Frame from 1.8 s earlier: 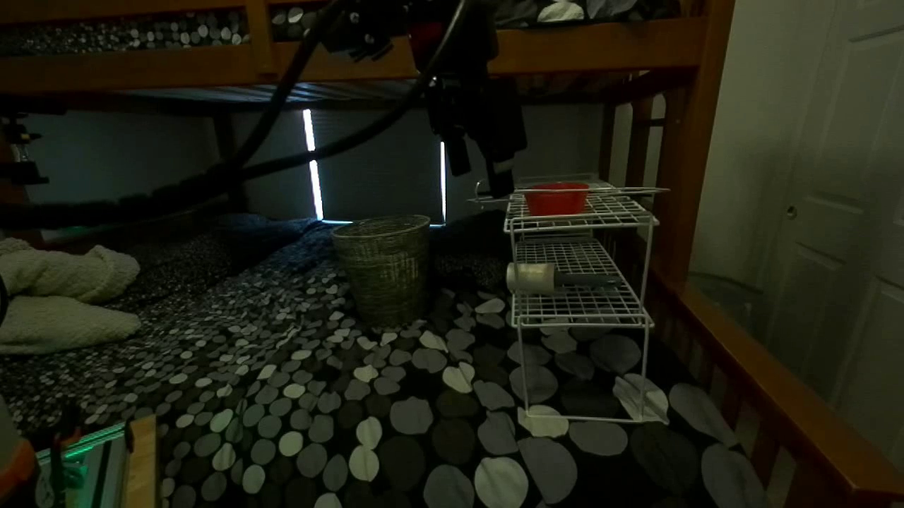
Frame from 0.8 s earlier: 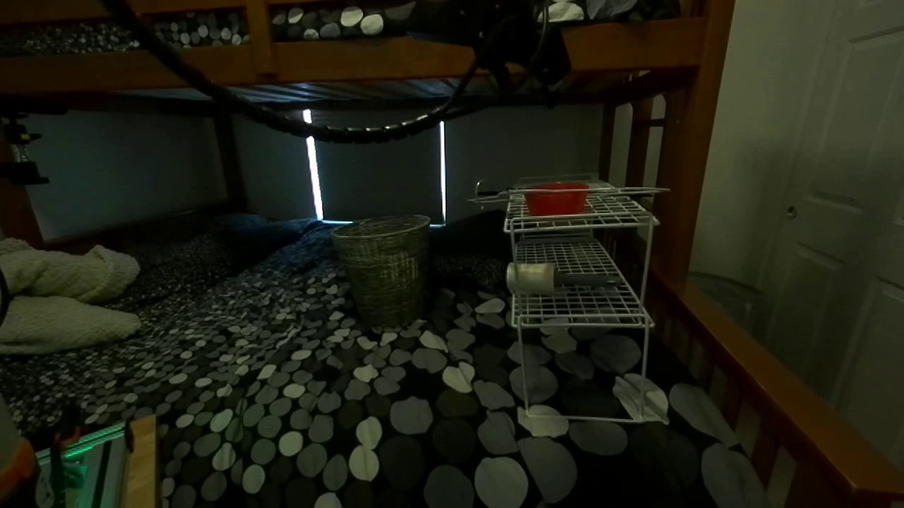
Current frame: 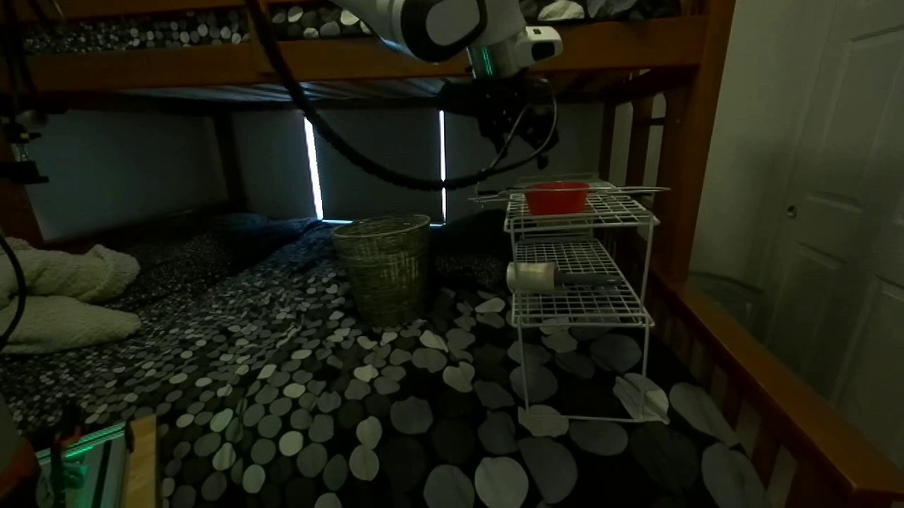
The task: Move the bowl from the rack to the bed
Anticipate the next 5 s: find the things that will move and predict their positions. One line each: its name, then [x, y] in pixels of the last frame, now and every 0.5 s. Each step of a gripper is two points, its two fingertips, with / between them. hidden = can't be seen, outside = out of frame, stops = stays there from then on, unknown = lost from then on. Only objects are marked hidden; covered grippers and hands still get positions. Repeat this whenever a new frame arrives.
red bowl: [555, 199] [555, 199] [555, 199] [555, 199] [557, 196] [575, 172] [593, 149] [586, 127] [525, 110] [471, 122] [440, 140]
white clothes hanger: [568, 195] [568, 195] [568, 195] [568, 195] [568, 195] [562, 200] [556, 205] stops
gripper: [542, 166]/[505, 158] [559, 181]/[524, 180] [563, 177]/[534, 176] [549, 192]/[534, 188] [551, 193]/[547, 192] [565, 167]/[565, 167] [588, 130]/[587, 129] [580, 112]/[580, 111] [517, 88]/[516, 87] [457, 102]/[456, 101] [441, 124]/[440, 124]

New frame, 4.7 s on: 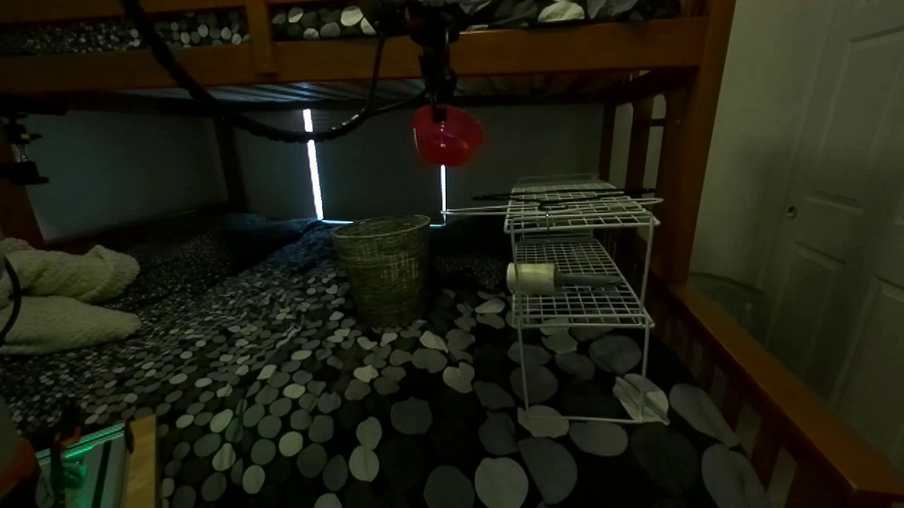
red bowl: [448, 135] [428, 144] [347, 167] [329, 182] [316, 208] [304, 238] [304, 266] [315, 291] [323, 301] [330, 315] [343, 322]
gripper: [441, 122]/[440, 122] [420, 129]/[420, 128] [342, 156]/[341, 155] [318, 176]/[318, 176] [300, 192]/[300, 192] [277, 231]/[276, 231] [285, 244]/[284, 244] [304, 270]/[303, 270] [296, 296]/[295, 297] [310, 313]/[309, 313] [328, 312]/[328, 312]

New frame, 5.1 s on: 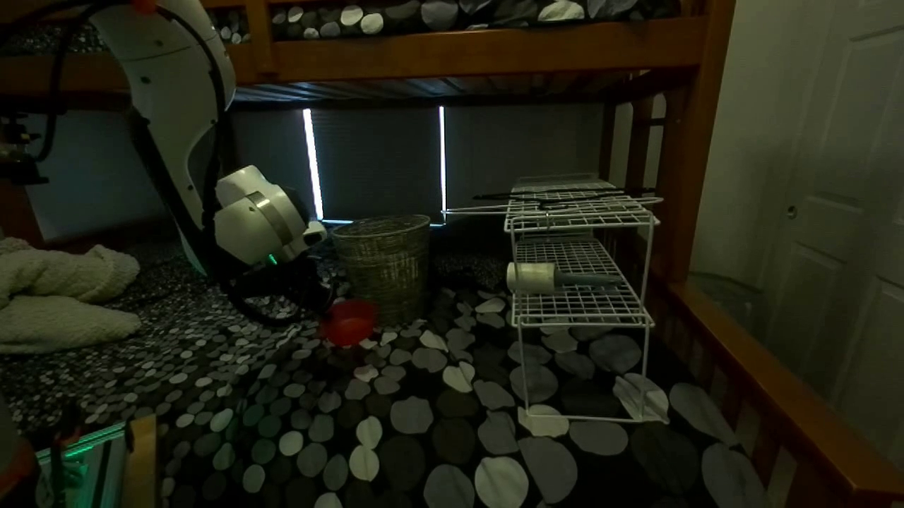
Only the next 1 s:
red bowl: [347, 322] [349, 348] [349, 350]
gripper: [330, 317]/[329, 317] [335, 343]/[331, 343] [342, 327]/[319, 329]

